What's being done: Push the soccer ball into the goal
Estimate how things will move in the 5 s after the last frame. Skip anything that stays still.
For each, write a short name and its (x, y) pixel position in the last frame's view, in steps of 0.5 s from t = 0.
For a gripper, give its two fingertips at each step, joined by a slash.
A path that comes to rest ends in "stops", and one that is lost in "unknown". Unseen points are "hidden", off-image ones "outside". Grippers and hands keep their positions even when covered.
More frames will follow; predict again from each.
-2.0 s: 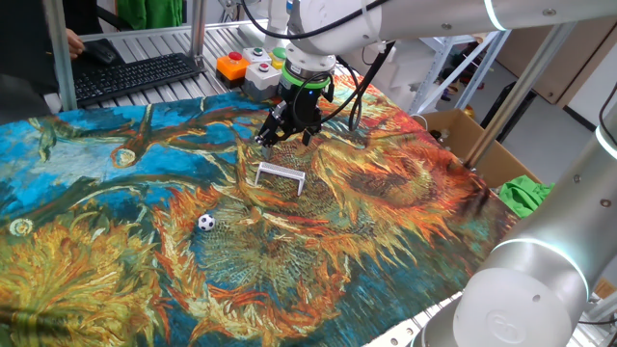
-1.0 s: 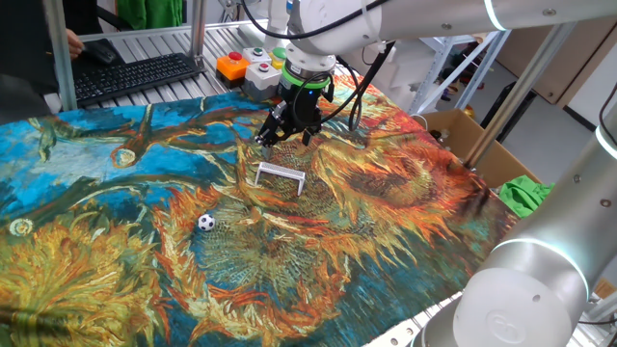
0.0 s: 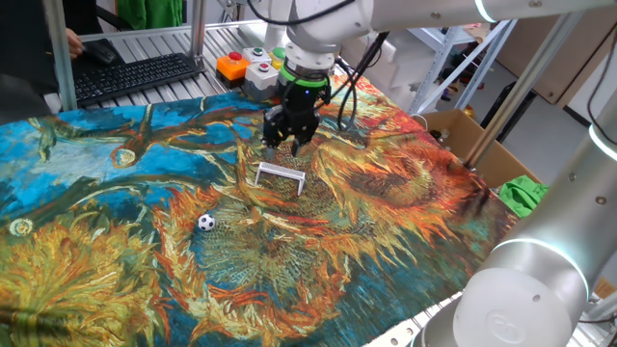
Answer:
gripper: (271, 158)/(293, 156) (275, 162)/(282, 162) (270, 170)/(270, 170) (257, 183)/(257, 183) (241, 191)/(241, 191) (240, 189)/(240, 189) (240, 190)/(240, 190) (241, 190)/(241, 190) (241, 190)/(241, 190) (230, 191)/(230, 191) (213, 198)/(213, 198)

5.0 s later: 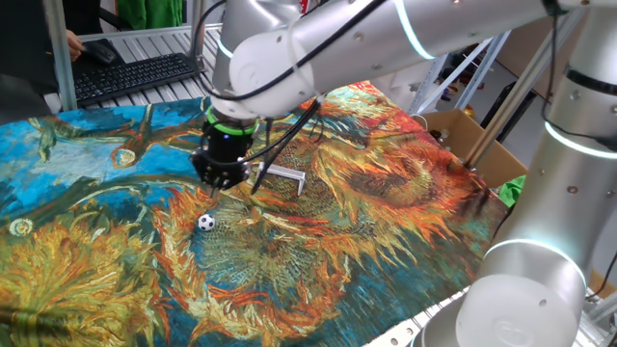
gripper: (213, 198)/(213, 198) (203, 205)/(203, 205) (194, 212)/(194, 212) (194, 215)/(194, 215) (194, 215)/(194, 215) (192, 216)/(192, 216) (192, 216)/(192, 216) (192, 216)/(192, 216) (193, 216)/(193, 216) (194, 222)/(194, 222) (195, 227)/(195, 227)

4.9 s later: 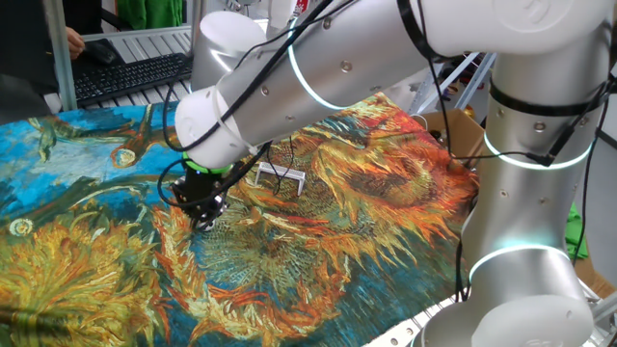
small black and white soccer ball: (206, 223) (206, 223) hidden (228, 212) (228, 212) (228, 217) (231, 226) stops
gripper: (195, 226)/(195, 226) (197, 231)/(197, 231) (198, 231)/(198, 231) (204, 223)/(204, 223) (207, 219)/(207, 219) (214, 214)/(214, 214) (221, 215)/(221, 215) (217, 218)/(217, 218) (215, 224)/(215, 224) (222, 230)/(222, 230) (225, 231)/(225, 231)

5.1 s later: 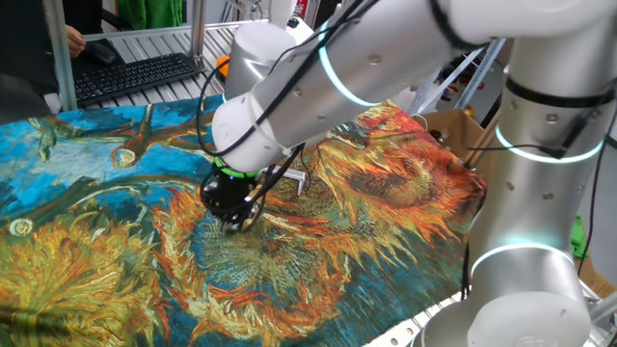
small black and white soccer ball: (234, 223) (255, 208) (262, 204) stops
gripper: (225, 228)/(225, 228) (230, 212)/(230, 212) (230, 212)/(230, 212) (230, 214)/(230, 214) (230, 212)/(230, 212) stops

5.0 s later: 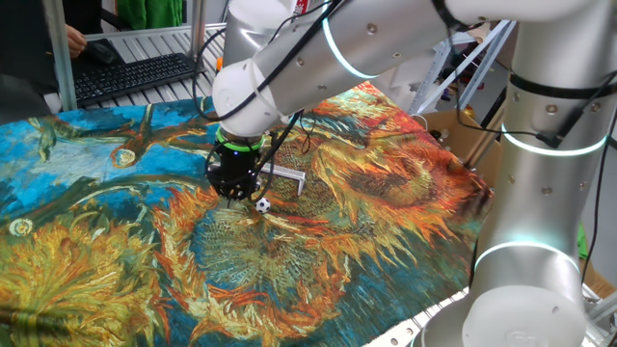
small black and white soccer ball: (262, 205) (262, 205) (262, 205) (262, 205) (262, 205) (262, 205) (263, 204) (268, 199) (273, 194) (276, 191) hidden
gripper: (229, 207)/(229, 207) (226, 202)/(226, 202) (226, 202)/(226, 202) (225, 202)/(225, 202) (225, 202)/(225, 202) (233, 208)/(233, 208) (248, 213)/(248, 213) (254, 215)/(254, 215) (257, 211)/(257, 211) (271, 194)/(271, 194) (268, 197)/(268, 197)

